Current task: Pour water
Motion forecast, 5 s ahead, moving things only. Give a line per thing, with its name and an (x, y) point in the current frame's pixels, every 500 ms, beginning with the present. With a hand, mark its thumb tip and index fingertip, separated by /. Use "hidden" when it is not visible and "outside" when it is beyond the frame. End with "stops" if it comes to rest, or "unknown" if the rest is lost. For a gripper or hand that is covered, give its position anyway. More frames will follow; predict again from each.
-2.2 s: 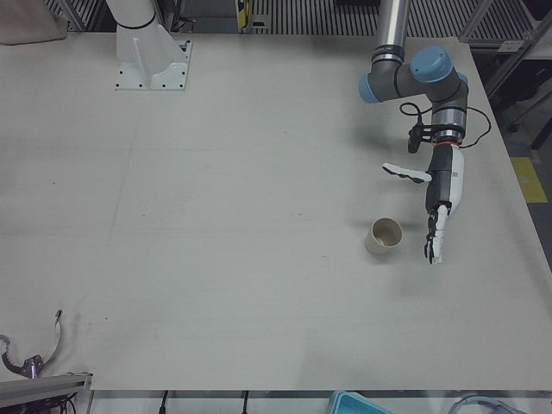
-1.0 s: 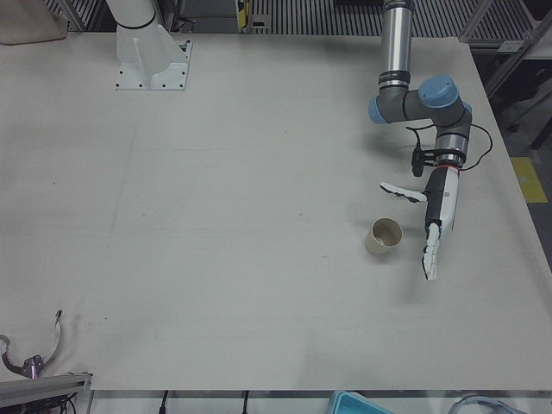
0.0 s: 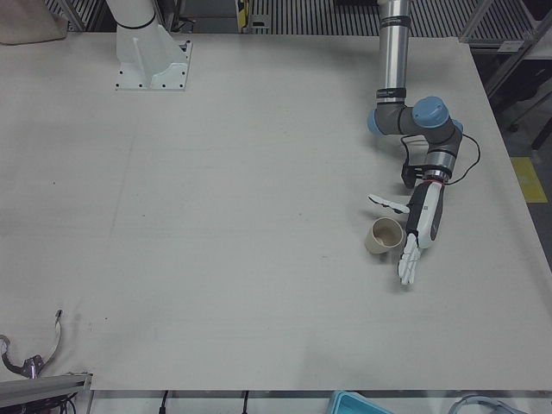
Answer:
beige cup: (384, 235) (383, 236) (382, 236) (382, 236) (386, 232) (393, 225) (399, 220) (405, 216) (409, 214) (412, 214) (415, 215)
right robot hand: (369, 197)/(404, 279) (365, 201)/(388, 273) (361, 207)/(374, 267) (359, 219)/(372, 257) (363, 223)/(375, 247) (370, 219)/(382, 241) (375, 214)/(388, 236) (380, 210)/(394, 232) (384, 209)/(398, 231) (387, 210)/(402, 231) (390, 211)/(404, 231)

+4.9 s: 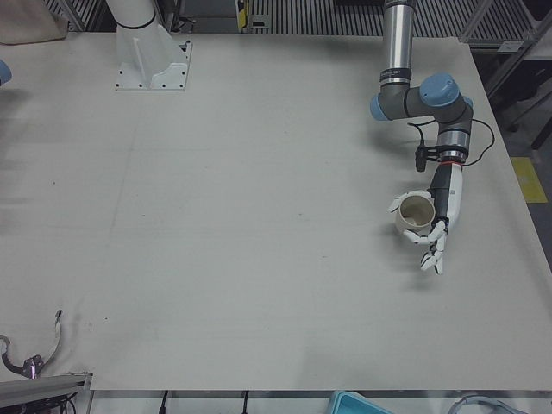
beige cup: (415, 215) (414, 215) (413, 216) (374, 223) (294, 237) (227, 216) (162, 189) (98, 163) (87, 159) (83, 163) (140, 203)
white ribbed cup: hidden hidden hidden hidden hidden hidden hidden hidden (22, 127) (5, 135) hidden
right robot hand: (390, 210)/(405, 231) (389, 211)/(404, 232) (388, 212)/(403, 233) (356, 214)/(362, 240) (289, 218)/(278, 254) (228, 198)/(212, 232) (167, 174)/(147, 205) (106, 151)/(82, 178) (95, 147)/(70, 174) (92, 151)/(65, 178) (145, 186)/(124, 219)

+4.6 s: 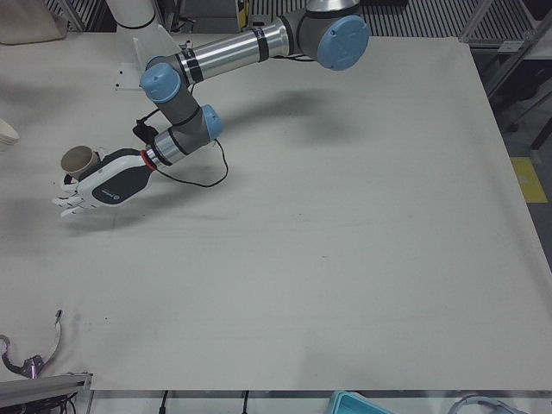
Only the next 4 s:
beige cup: (82, 164) (151, 210) (241, 230) (343, 233) (412, 235) stops
right robot hand: (91, 152)/(65, 179) (155, 193)/(135, 227) (236, 214)/(227, 247) (327, 225)/(332, 250) (389, 228)/(409, 256) (394, 215)/(431, 267) (398, 202)/(453, 278) (400, 194)/(457, 273) (402, 187)/(458, 265)

